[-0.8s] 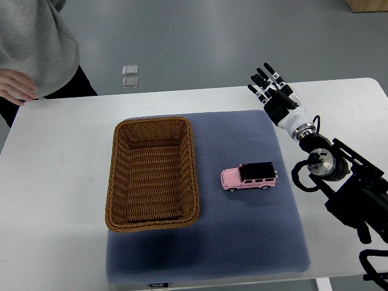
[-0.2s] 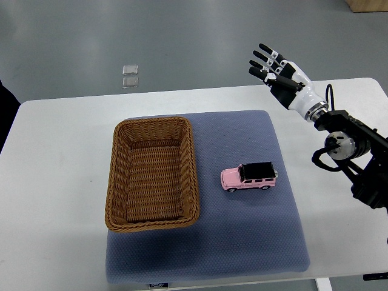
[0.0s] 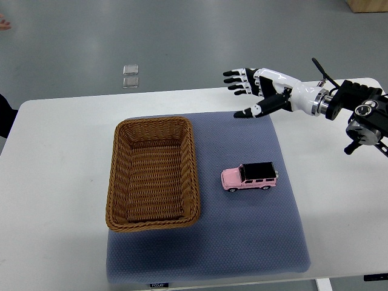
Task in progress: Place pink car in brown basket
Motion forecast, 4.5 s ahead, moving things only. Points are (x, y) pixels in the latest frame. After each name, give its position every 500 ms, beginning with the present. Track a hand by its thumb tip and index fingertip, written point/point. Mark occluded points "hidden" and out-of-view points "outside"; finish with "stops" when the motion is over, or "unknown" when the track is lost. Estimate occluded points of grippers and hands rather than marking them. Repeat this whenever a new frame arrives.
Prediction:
pink toy car: (249, 177) (249, 177) (249, 177) (248, 177) (256, 162) (230, 138) (192, 143) (167, 152) (159, 161) (153, 168)
white and black robot hand: (235, 115)/(224, 74) (257, 173)/(225, 138) (254, 189)/(231, 153) (249, 192)/(232, 164) (255, 171)/(241, 151) (230, 147)/(216, 127) (192, 151)/(179, 131) (168, 154)/(155, 129) (163, 148)/(149, 114) (170, 113)/(166, 71)

